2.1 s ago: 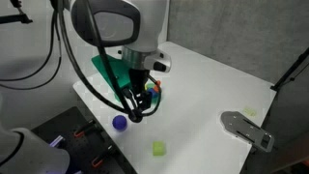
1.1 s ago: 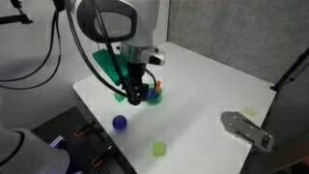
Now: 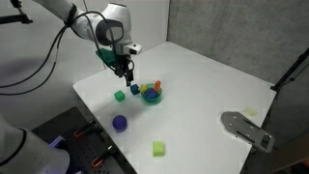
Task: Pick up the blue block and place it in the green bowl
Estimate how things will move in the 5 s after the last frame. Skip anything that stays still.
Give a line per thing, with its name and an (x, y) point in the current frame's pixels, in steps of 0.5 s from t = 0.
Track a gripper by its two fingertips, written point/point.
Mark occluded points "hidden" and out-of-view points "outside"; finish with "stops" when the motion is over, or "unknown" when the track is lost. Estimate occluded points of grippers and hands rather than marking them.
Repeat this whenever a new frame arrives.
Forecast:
dark blue block: (135, 89) (135, 89) (135, 89) (135, 89) (135, 89) (135, 89) (136, 86) (139, 82) (145, 75) (151, 74) (155, 77)
gripper: (128, 86)/(121, 78) (129, 86)/(122, 79) (130, 87)/(124, 80) (133, 88)/(127, 82) (137, 89)/(132, 84) (137, 90)/(132, 85) (137, 90)/(134, 87) (140, 82)/(136, 79) (146, 75)/(142, 72) (153, 75)/(150, 72) (157, 78)/(154, 75)

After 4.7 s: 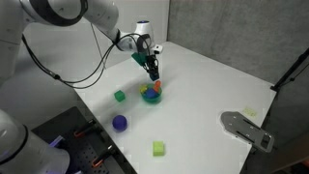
dark blue block: (154, 76) (156, 78) (156, 81) (155, 83) (155, 84) stops
gripper: (156, 77)/(152, 73) (158, 79)/(154, 75) (157, 79)/(154, 76) (157, 83)/(153, 80) (157, 85)/(153, 82) (157, 86)/(150, 81) (157, 85)/(150, 81) (157, 80)/(150, 76) (157, 77)/(149, 73) (157, 75)/(149, 70) (153, 70)/(144, 64)

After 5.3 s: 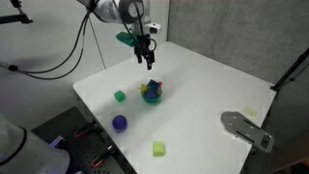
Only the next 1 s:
gripper: (150, 70)/(141, 64) (144, 62)/(134, 55) (132, 48)/(122, 42)

